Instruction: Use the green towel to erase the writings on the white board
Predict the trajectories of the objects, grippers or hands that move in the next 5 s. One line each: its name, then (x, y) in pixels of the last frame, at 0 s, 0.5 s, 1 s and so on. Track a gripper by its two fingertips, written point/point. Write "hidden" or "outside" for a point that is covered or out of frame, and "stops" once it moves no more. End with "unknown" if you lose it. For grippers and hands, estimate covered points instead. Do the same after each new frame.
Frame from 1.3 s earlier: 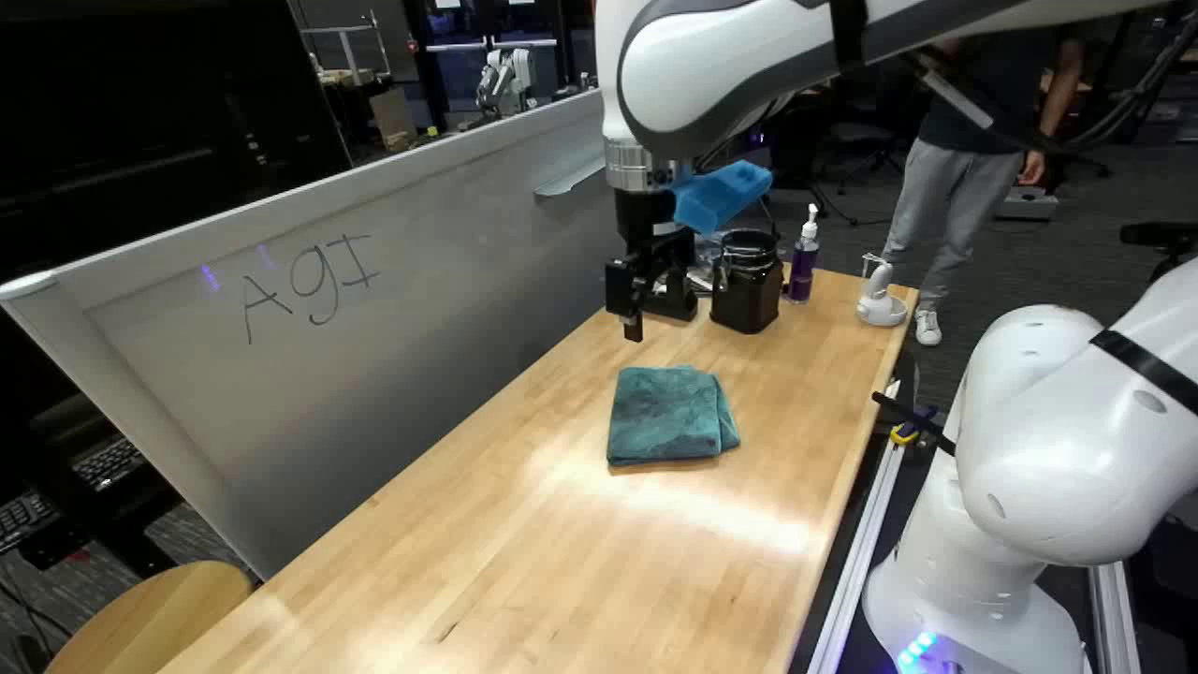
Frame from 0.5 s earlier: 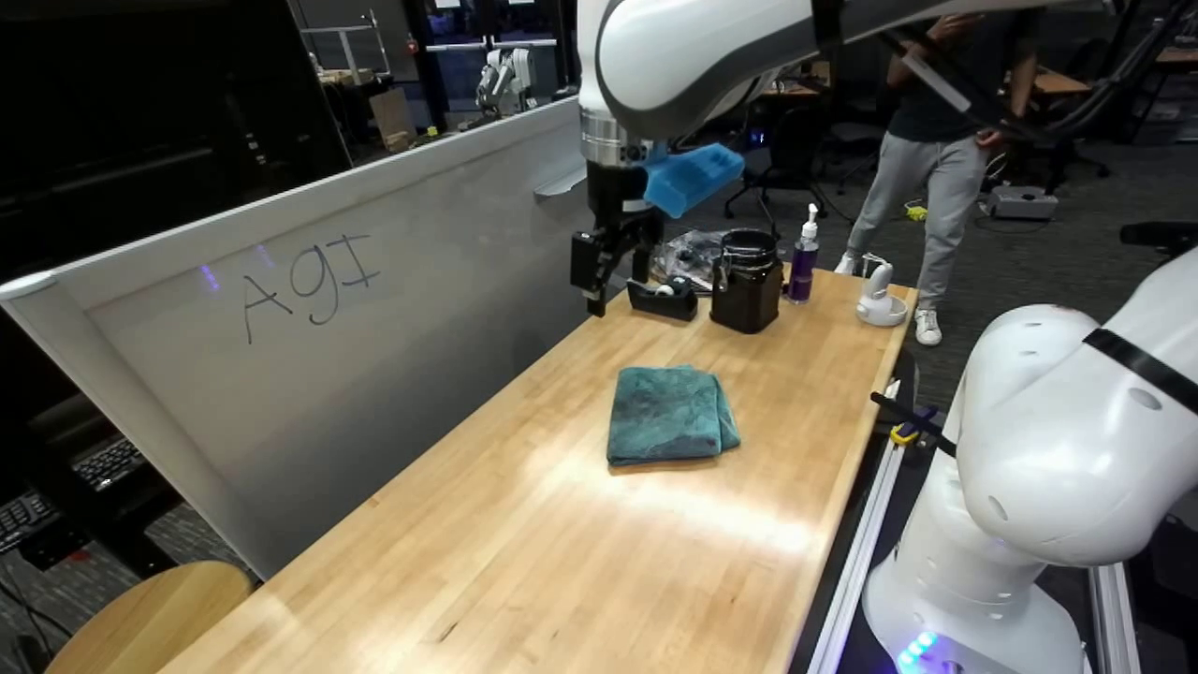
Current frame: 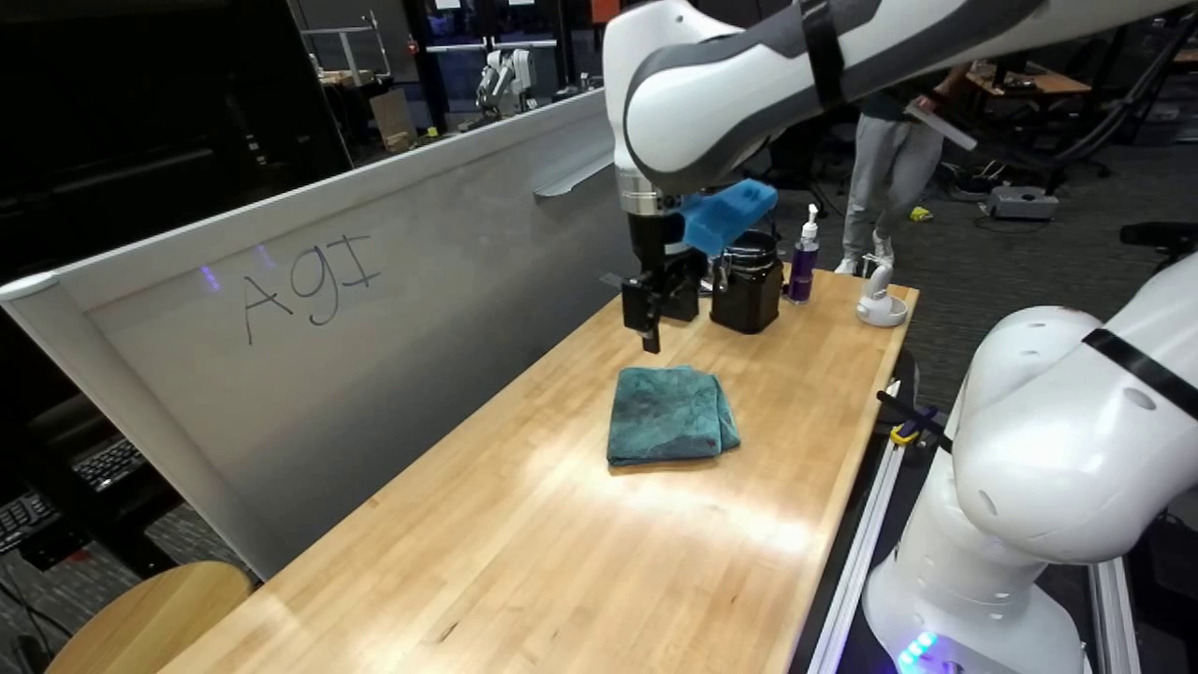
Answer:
green towel: (668, 414) (668, 414) (668, 414) (668, 414) (668, 414) (668, 414) (665, 412) (662, 409) (623, 403) (563, 362) (532, 339)
gripper: (687, 315)/(652, 348) (733, 339)/(706, 376) (713, 339)/(690, 377) (706, 338)/(680, 371) (704, 369)/(678, 402) (704, 400)/(678, 432) (692, 404)/(671, 427) (675, 414)/(671, 418) (637, 398)/(635, 400) (576, 353)/(575, 356) (549, 328)/(549, 332)

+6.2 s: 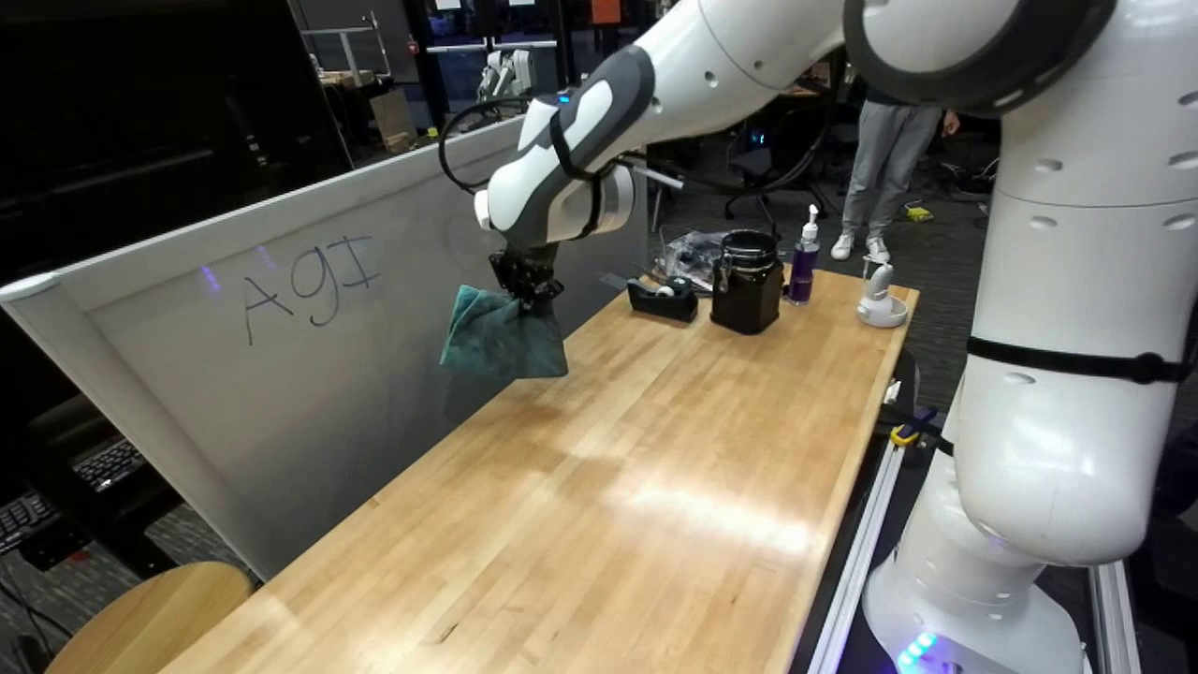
green towel: (504, 335) (487, 294) (448, 236) (438, 221) (455, 241) (465, 256) (452, 254) (439, 251) (423, 260) (392, 268) (364, 275)
gripper: (516, 312)/(519, 314) (508, 288)/(511, 290) (481, 212)/(483, 214) (442, 193)/(443, 195) (474, 230)/(475, 232) (494, 251)/(495, 254) (477, 254)/(478, 257) (467, 244)/(467, 247) (448, 259)/(449, 262) (409, 259)/(409, 262) (357, 280)/(358, 283)

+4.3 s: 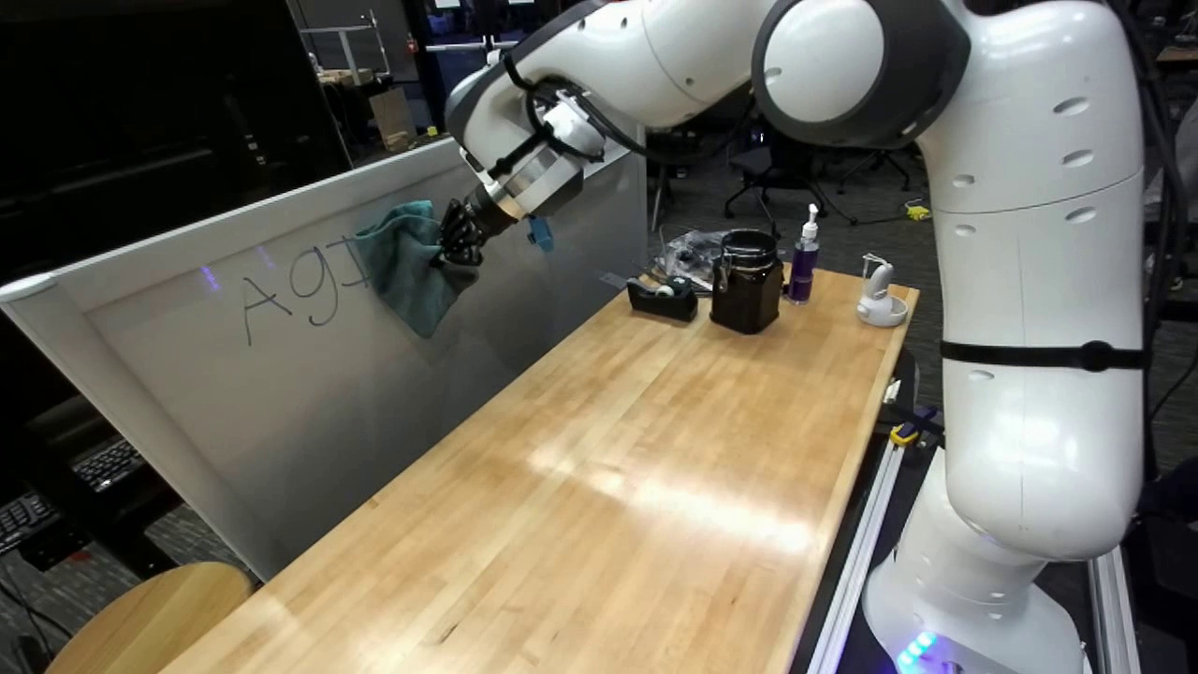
green towel: (412, 264) (370, 273) (361, 278) (354, 282) (345, 288) (321, 298) (298, 308) (291, 304) (350, 241) (373, 224) (358, 238)
gripper: (432, 260)/(433, 263) (381, 268)/(381, 272) (333, 290)/(334, 294) (335, 286)/(336, 289) (362, 277)/(363, 281) (306, 324)/(308, 328) (271, 318)/(273, 322) (300, 293)/(302, 297) (363, 225)/(365, 229) (397, 198)/(398, 201) (370, 228)/(372, 232)

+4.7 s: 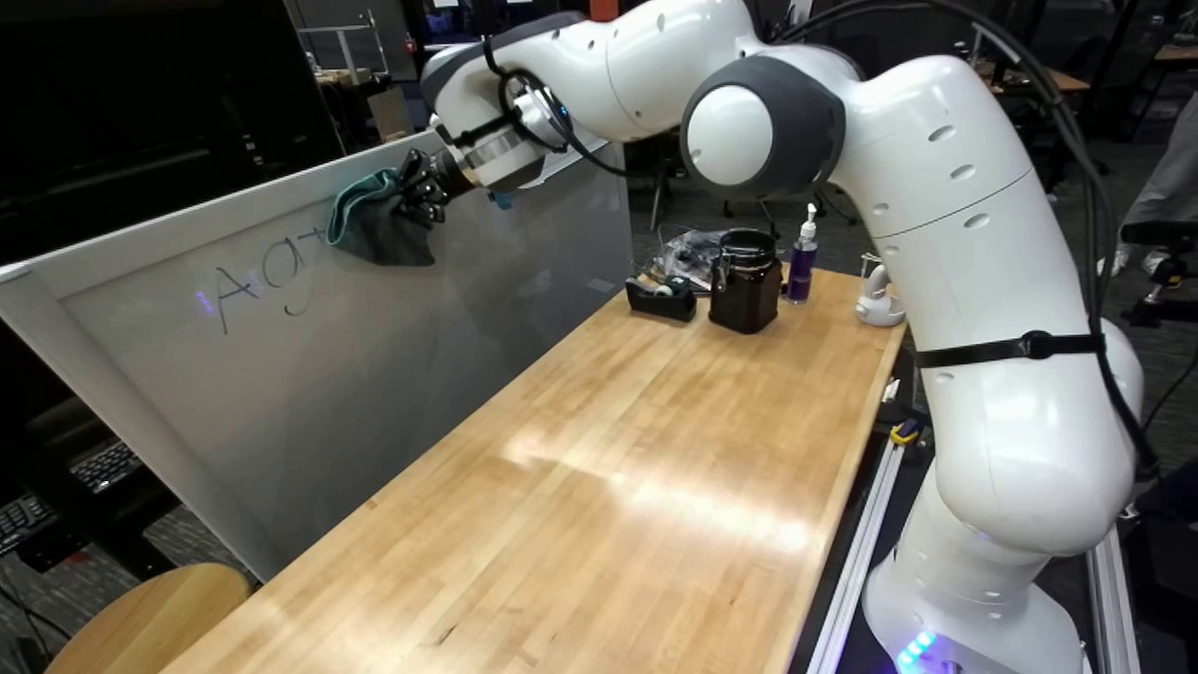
green towel: (382, 219) (338, 254) (294, 289) (249, 332) (238, 341) (266, 285) (306, 222) (321, 199) (312, 215) (290, 245) (242, 289)
gripper: (390, 205)/(391, 209) (351, 250)/(352, 254) (308, 272)/(310, 276) (265, 307)/(267, 311) (247, 323)/(250, 327) (276, 269)/(279, 273) (324, 188)/(326, 193) (335, 178)/(337, 182) (330, 184)/(332, 188) (319, 226)/(318, 230) (267, 262)/(266, 266)

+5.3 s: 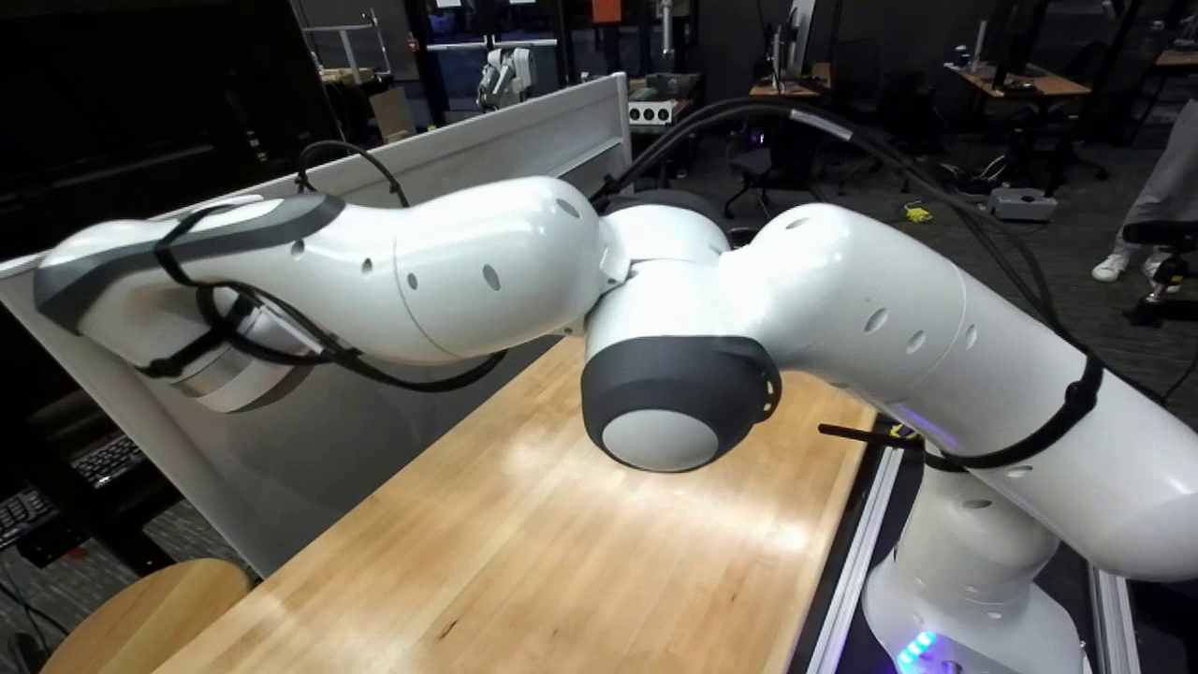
green towel: (210, 318) (219, 324) (271, 285) (336, 263) (380, 254) (364, 280) (326, 312) (295, 328) (293, 315) (316, 289) (337, 260)
gripper: (212, 276)/(210, 281) (182, 281)/(179, 286) (266, 234)/(264, 239) (379, 208)/(378, 212) (416, 216)/(414, 220) (394, 248)/(393, 252) (332, 301)/(331, 305) (295, 322)/(292, 335) (291, 304)/(282, 339) (325, 279)/(323, 285) (355, 237)/(354, 240)

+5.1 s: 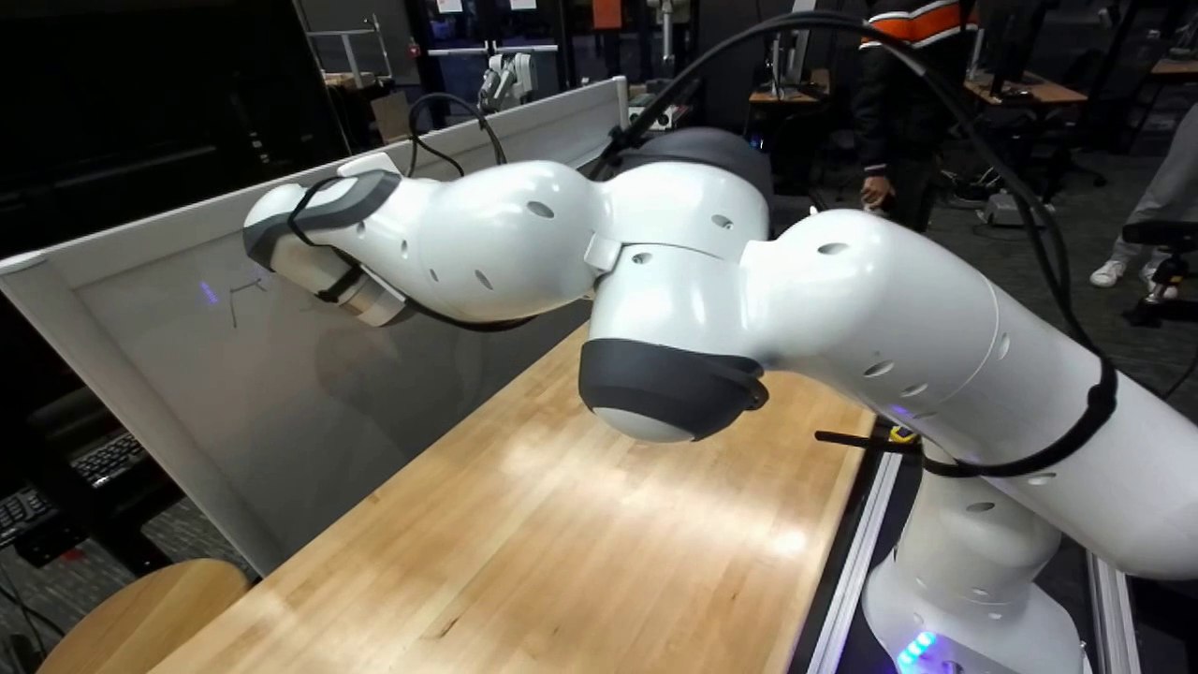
green towel: (343, 253) (321, 273) (278, 308) (265, 303) (290, 244) (330, 202) (322, 191) (258, 172) (131, 124) (101, 144) (299, 157)
gripper: (359, 230)/(358, 233) (342, 240)/(341, 244) (272, 285)/(271, 289) (254, 282)/(253, 286) (284, 203)/(284, 207) (337, 143)/(337, 147) (334, 134)/(334, 138) (247, 85)/(246, 90) outside (116, 40)/(112, 46) (392, 125)/(390, 129)

